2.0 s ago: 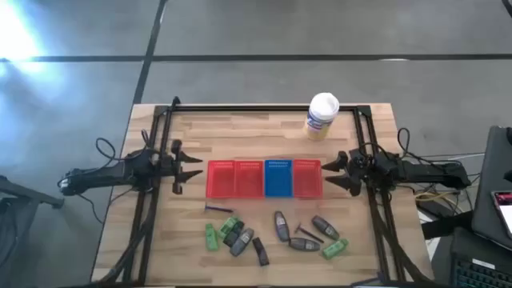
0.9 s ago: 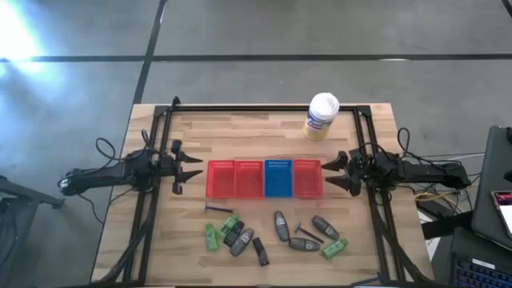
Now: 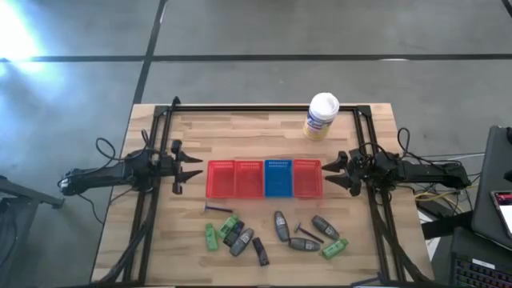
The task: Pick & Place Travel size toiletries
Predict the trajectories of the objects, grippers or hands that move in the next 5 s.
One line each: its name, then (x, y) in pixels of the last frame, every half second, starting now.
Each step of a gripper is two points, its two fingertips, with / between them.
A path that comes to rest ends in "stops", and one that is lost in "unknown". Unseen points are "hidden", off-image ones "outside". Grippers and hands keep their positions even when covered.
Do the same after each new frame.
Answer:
robot's right gripper: (324, 178)/(321, 169) (324, 177)/(321, 169) (324, 177)/(321, 169) (324, 178)/(321, 168) (325, 179)/(321, 167) (325, 179)/(321, 167) (324, 171)/(321, 169) (329, 162)/(323, 161) (328, 181)/(322, 184) (318, 213)/(328, 208) (318, 228)/(329, 216)

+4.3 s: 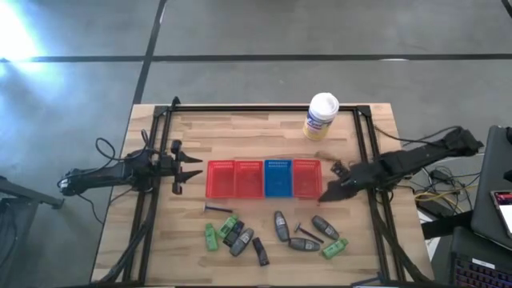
gray roll-on deodorant bottle: (325, 227) (325, 227) (325, 227) (325, 227) (330, 231) (333, 228) (324, 205) (312, 178) (306, 180) (303, 181) (302, 181)
robot's right gripper: (318, 202)/(325, 201) (314, 224)/(324, 216) (318, 231)/(328, 217) (315, 233)/(325, 218) (317, 226)/(323, 217) (318, 227)/(323, 220) (310, 187)/(318, 184) (302, 168)/(310, 165) (299, 170)/(311, 165) (306, 174)/(320, 166) (315, 185)/(326, 175)

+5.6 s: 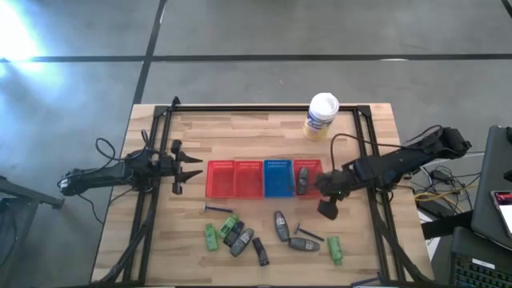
small green bottle: (335, 250) (335, 250) (335, 250) (335, 250) (335, 250) (337, 250) (337, 249) (308, 207) (285, 178) (276, 178) (273, 179)
robot's right gripper: (318, 211)/(323, 198) (315, 217)/(321, 205) (313, 219)/(323, 214) (326, 245)/(340, 239) (332, 254)/(348, 246) (333, 257)/(347, 250) (336, 257)/(342, 253) (300, 213)/(306, 212) (279, 182)/(286, 181) (273, 181)/(283, 180) (268, 172)/(280, 168)

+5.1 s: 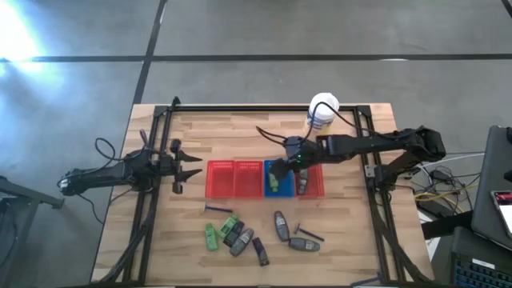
robot's left gripper: (202, 160)/(202, 169) (186, 138)/(182, 141) (199, 144)/(197, 144) (207, 178)/(210, 182) (210, 188)/(213, 193) (199, 221)/(204, 224) (202, 230)/(208, 233) (209, 243)/(215, 247) (211, 257)/(218, 258) (214, 258)/(221, 258) (196, 240)/(204, 242)
robot's right gripper: (270, 173)/(281, 168) (273, 179)/(286, 173) (274, 181)/(285, 175) (274, 181)/(286, 174) (277, 182)/(287, 175) (278, 182)/(287, 175) (277, 180)/(288, 173) (291, 184)/(305, 177) (296, 182)/(306, 170) (300, 181)/(307, 169) (299, 178)/(307, 166)

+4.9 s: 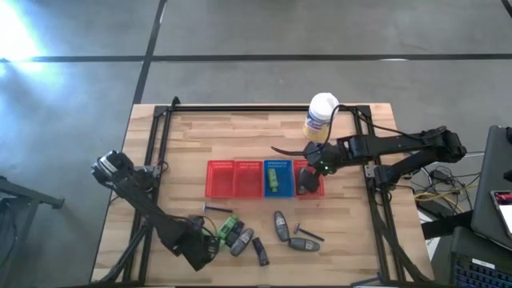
small green bottle: hidden (213, 239) (213, 240) hidden hidden hidden (219, 237) (221, 237) (225, 227) (244, 204) (253, 193)
robot's left gripper: (198, 244)/(206, 245) (196, 231)/(204, 233) (196, 232)/(204, 233) (211, 248)/(220, 249) (212, 247)/(222, 247) (207, 249)/(223, 249) (207, 248)/(223, 248) (210, 247)/(218, 248) (224, 229)/(230, 234) (240, 201)/(243, 209) (257, 182)/(260, 190)
robot's right gripper: (299, 179)/(307, 167) (294, 177)/(304, 164) (294, 175)/(304, 163) (294, 174)/(304, 162) (294, 175)/(304, 161) (295, 174)/(304, 162) (295, 176)/(305, 161) (297, 176)/(305, 163) (288, 188)/(292, 175) (287, 193)/(289, 183) (282, 183)/(289, 176)

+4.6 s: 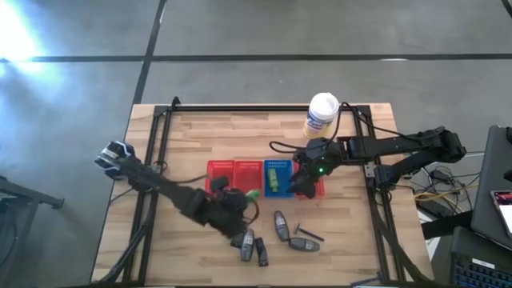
small green bottle: (248, 198) (254, 192) (260, 186) (266, 180) (269, 179) (271, 178) (271, 178) (271, 178) (272, 178) (274, 178) (282, 170)
robot's left gripper: (244, 195)/(248, 203) (260, 180)/(262, 189) (263, 173)/(265, 182) (262, 176)/(265, 184) (265, 173)/(268, 181) (268, 175)/(271, 183) (266, 175)/(269, 183) (267, 177)/(269, 185) (267, 177)/(269, 185) (266, 177)/(270, 186) (255, 182)/(261, 193)
robot's right gripper: (286, 192)/(289, 183) (281, 181)/(288, 173) (277, 177)/(286, 171) (281, 172)/(291, 167) (274, 179)/(283, 174) (272, 182)/(280, 177) (270, 183)/(277, 178) (269, 182)/(276, 178) (270, 181)/(275, 178) (271, 181)/(274, 178) (282, 171)/(286, 167)

